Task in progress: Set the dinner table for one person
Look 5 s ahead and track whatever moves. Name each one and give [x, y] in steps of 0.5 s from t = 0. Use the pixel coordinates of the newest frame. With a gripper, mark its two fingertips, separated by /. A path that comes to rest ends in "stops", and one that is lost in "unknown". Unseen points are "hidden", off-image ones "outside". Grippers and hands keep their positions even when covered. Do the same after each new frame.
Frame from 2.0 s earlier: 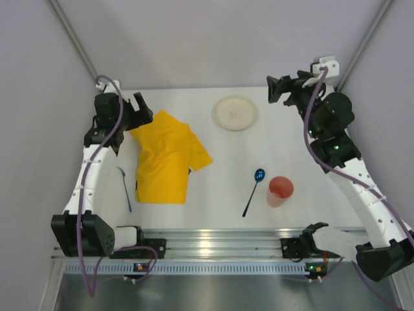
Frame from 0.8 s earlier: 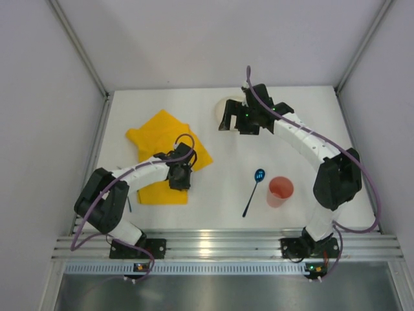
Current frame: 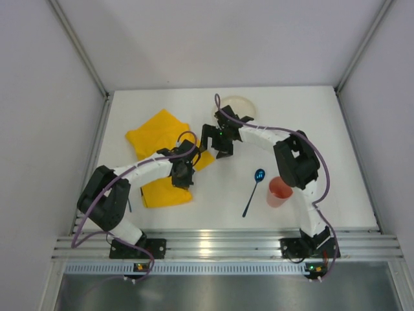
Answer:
yellow Pikachu placemat: [166, 159] [166, 159] [197, 155] [213, 162] [211, 165] [211, 167] [211, 167] [211, 166] [210, 165] [201, 162] [198, 156]
cream plate: [235, 113] [235, 113] [235, 112] [252, 114] [257, 115] [258, 115] [258, 115] [258, 115] [258, 115] [261, 112] [262, 109]
robot's left gripper: [187, 188]/[187, 188] [185, 190]/[185, 190] [170, 165]/[170, 165] [153, 183]/[153, 183] [146, 186]/[146, 186] [141, 178]/[157, 164] [162, 155]/[179, 149] [170, 150]/[172, 150] [168, 150]/[168, 150] [141, 148]/[141, 148] [135, 141]/[144, 136]
robot's right gripper: [198, 154]/[216, 158] [202, 161]/[203, 162] [242, 154]/[242, 154] [277, 167]/[277, 167] [280, 173]/[280, 173] [249, 146]/[268, 148] [246, 134]/[263, 137] [242, 137]/[256, 141] [246, 139]/[246, 139] [256, 136]/[256, 136] [252, 131]/[253, 131]

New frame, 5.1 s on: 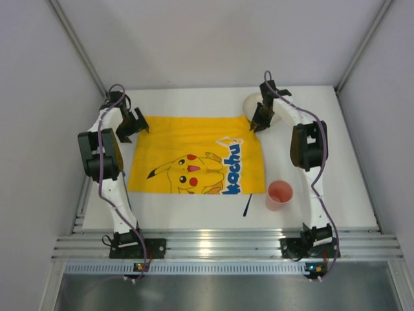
cream plate: [263, 108] [263, 108] [268, 98] [271, 97] [274, 98] [282, 107] [283, 107] [284, 107] [283, 105] [279, 104] [254, 110]
robot's left gripper: [132, 142]/[147, 133] [132, 156]/[148, 144] [133, 162]/[150, 150] [138, 162]/[155, 151] [148, 157]/[166, 148] [154, 157]/[172, 148] [157, 157]/[176, 149] [157, 156]/[176, 149] [157, 154]/[176, 147] stops
robot's right gripper: [252, 130]/[255, 132] [251, 128]/[262, 133] [268, 113]/[276, 119] [274, 108]/[280, 117] [285, 94]/[290, 103] [284, 108]/[290, 117] [294, 100]/[302, 109] [303, 121]/[311, 130] [298, 115]/[304, 123] [294, 110]/[297, 115] [288, 113]/[289, 113]

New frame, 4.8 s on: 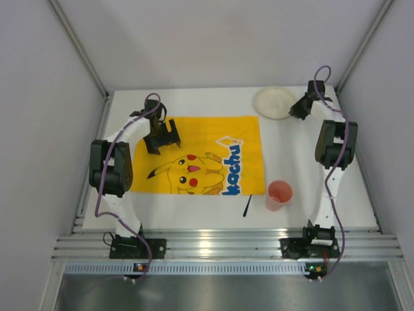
cream plate: [275, 102] [230, 120] [196, 141] [191, 156] stops
blue fork: hidden hidden [125, 189] [125, 189] [125, 189] [125, 189] [125, 189] [127, 187] [129, 182] [138, 164] hidden
robot's left gripper: [160, 153]/[179, 146] [157, 149]/[176, 142] [144, 153]/[165, 145] [135, 167]/[156, 157] [122, 189]/[140, 176] [120, 192]/[136, 177] [119, 186]/[135, 172] [116, 186]/[128, 175] [121, 178]/[121, 178] [122, 145]/[122, 145] [148, 139]/[148, 139]
robot's right gripper: [290, 114]/[290, 114] [268, 106]/[268, 106] [216, 146]/[217, 146] [204, 153]/[216, 156] [214, 143]/[229, 147] [222, 137]/[237, 140] [224, 140]/[238, 143] [221, 141]/[234, 143] [223, 139]/[236, 141] [223, 144]/[235, 148] [243, 151]/[255, 157]

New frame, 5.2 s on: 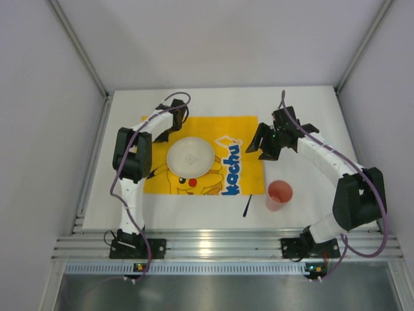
blue spoon: [254, 192] [254, 192] [254, 192] [254, 192] [254, 192] [260, 191] [279, 186] [285, 185] [284, 185] [283, 184] [278, 171]
pink cup: [279, 196] [279, 196] [279, 196] [279, 196] [279, 196] [285, 196] [305, 199] stops
robot's left gripper: [148, 142]/[148, 142] [145, 137]/[157, 143] [148, 130]/[165, 131] [149, 154]/[165, 154] [146, 156]/[163, 156] [144, 157]/[161, 157] [146, 157]/[162, 157] [145, 160]/[161, 160] stops
robot's right gripper: [247, 151]/[259, 157] [251, 146]/[263, 153] [249, 143]/[263, 147] [245, 192]/[251, 192] [244, 194]/[247, 194] [254, 196]/[256, 196] [280, 189]/[281, 190] [276, 162]/[285, 164] [281, 177]/[292, 179] [283, 180]/[284, 180] [281, 158]/[281, 158]

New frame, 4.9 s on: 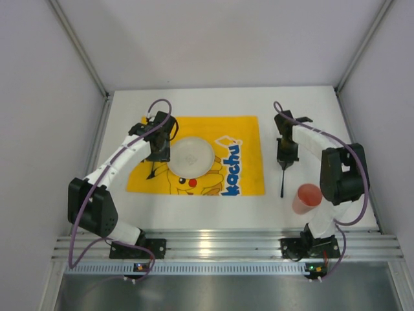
blue spoon: [284, 173] [238, 156] [230, 158] stops
pink cup: [307, 198] [307, 198] [307, 198] [307, 198] [307, 198] [307, 198] [307, 198] [309, 193] [290, 151] [251, 112] [241, 119]
robot's left gripper: [144, 161]/[160, 161] [137, 158]/[161, 156] [129, 168]/[154, 165] [133, 167]/[157, 164] [145, 163]/[168, 164] [147, 165]/[170, 166] [147, 166]/[170, 168] [147, 167]/[170, 168] [147, 167]/[169, 168] [141, 168]/[165, 168] [140, 170]/[163, 168]
robot's right gripper: [284, 168]/[284, 168] [235, 146]/[235, 146] [226, 153]/[231, 152] [248, 134]/[262, 136] [302, 166]/[318, 174] [305, 190]/[319, 200] [301, 189]/[314, 199] [299, 188]/[301, 189] [290, 135]/[290, 135] [238, 115]/[238, 115] [226, 119]/[238, 120]

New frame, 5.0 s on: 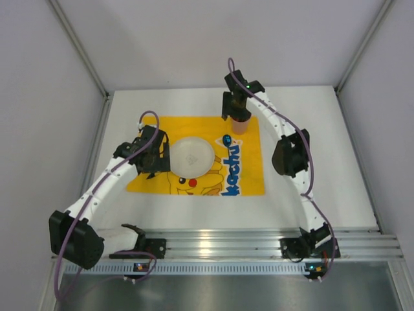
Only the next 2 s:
robot's left gripper: [140, 170]/[163, 168] [140, 171]/[163, 170] [126, 150]/[152, 144] [137, 163]/[160, 157] [141, 166]/[164, 160]
robot's right gripper: [225, 119]/[238, 120] [218, 106]/[238, 108] [226, 119]/[250, 115] [247, 189]/[269, 186] [252, 196]/[273, 195]

